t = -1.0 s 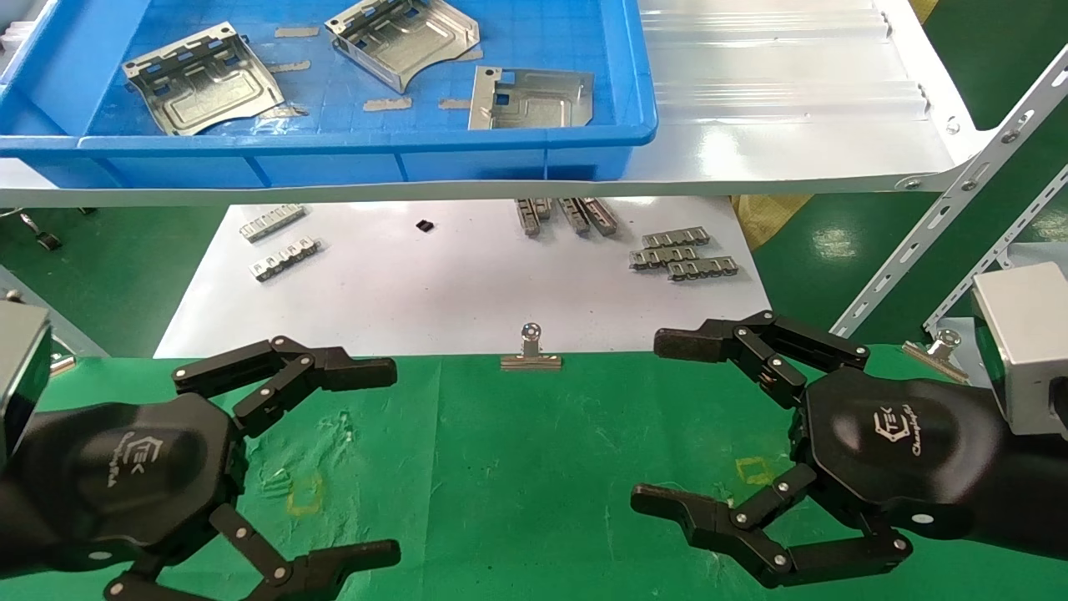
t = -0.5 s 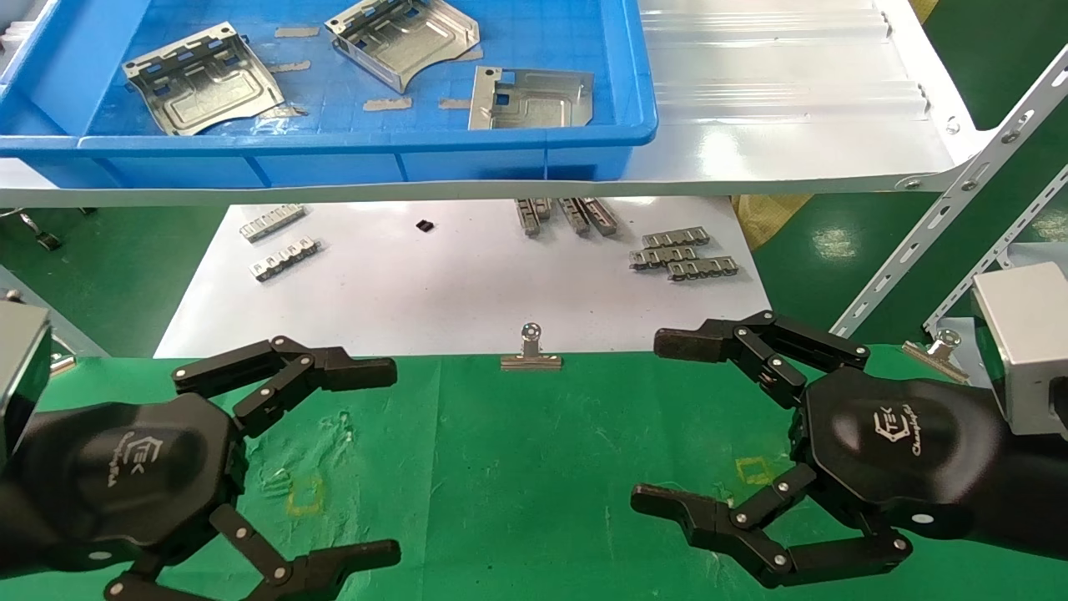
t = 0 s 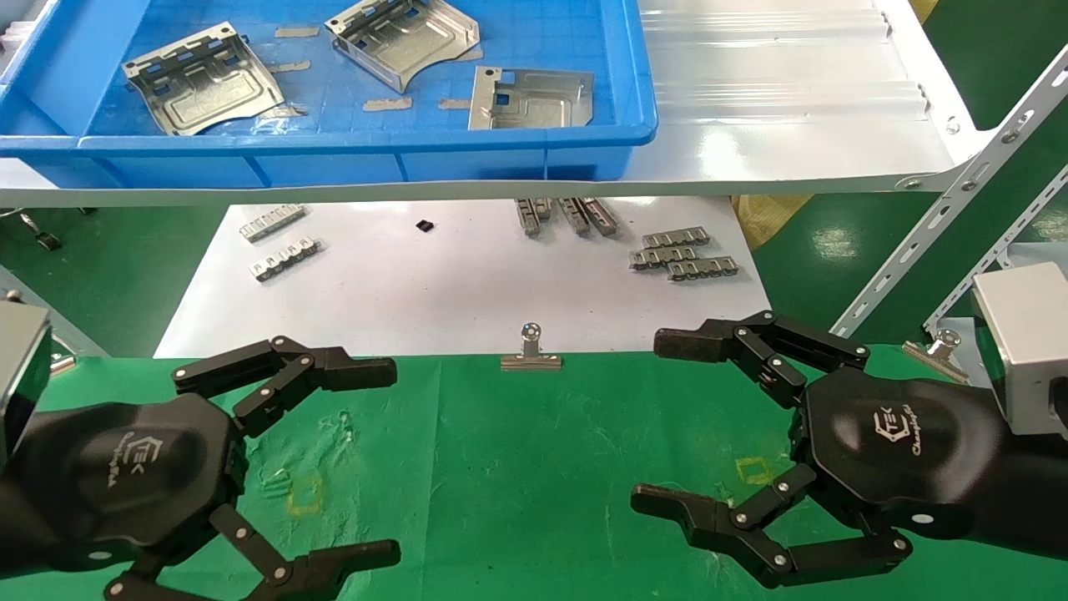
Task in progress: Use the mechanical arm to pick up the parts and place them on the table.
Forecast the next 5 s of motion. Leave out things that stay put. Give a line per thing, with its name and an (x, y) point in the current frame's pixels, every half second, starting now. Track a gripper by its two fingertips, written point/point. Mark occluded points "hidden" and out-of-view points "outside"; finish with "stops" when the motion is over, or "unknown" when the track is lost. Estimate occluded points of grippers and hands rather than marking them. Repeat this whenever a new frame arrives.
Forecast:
stamped metal bracket: (404, 38) (404, 38) (404, 38) (404, 38) (404, 38) (404, 38) (404, 38) (402, 35) (397, 21) (447, 3) (447, 79)
robot's left gripper: (394, 529)/(391, 380) (394, 529)/(391, 380) (394, 529)/(391, 380) (396, 488)/(388, 343) (428, 100)/(384, 14) outside outside (379, 4)/outside outside outside (429, 28)/(424, 11)
robot's right gripper: (644, 495)/(654, 339) (643, 494)/(653, 340) (632, 476)/(642, 350) (619, 440)/(626, 375) (617, 414)/(619, 397) (617, 409)/(618, 401) (617, 418)/(619, 393) (622, 450)/(630, 367) (637, 484)/(647, 346) (643, 495)/(654, 340) (644, 495)/(654, 339)

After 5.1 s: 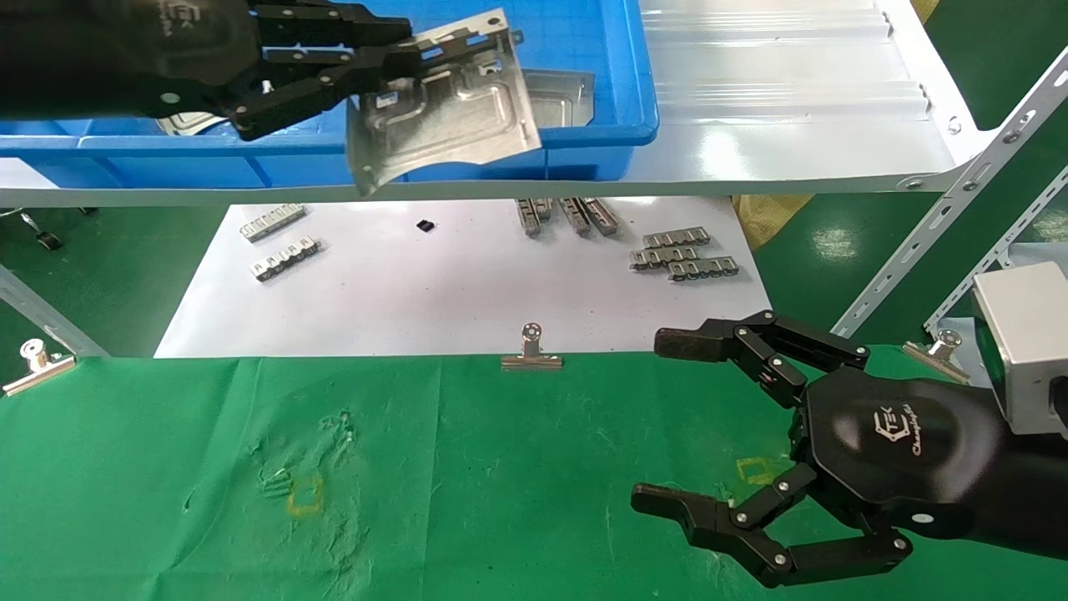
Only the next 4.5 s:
stamped metal bracket: (444, 99) (389, 321) (334, 543) (318, 496) (301, 495) stops
robot's left gripper: (421, 35)/(416, 18) (413, 246)/(413, 227) (345, 434)/(347, 420) (312, 438)/(314, 427) (298, 447)/(301, 433) (307, 441)/(307, 404) (313, 403)/(298, 341) (330, 417)/(314, 337) (358, 428)/(344, 337) (378, 452)/(367, 345)

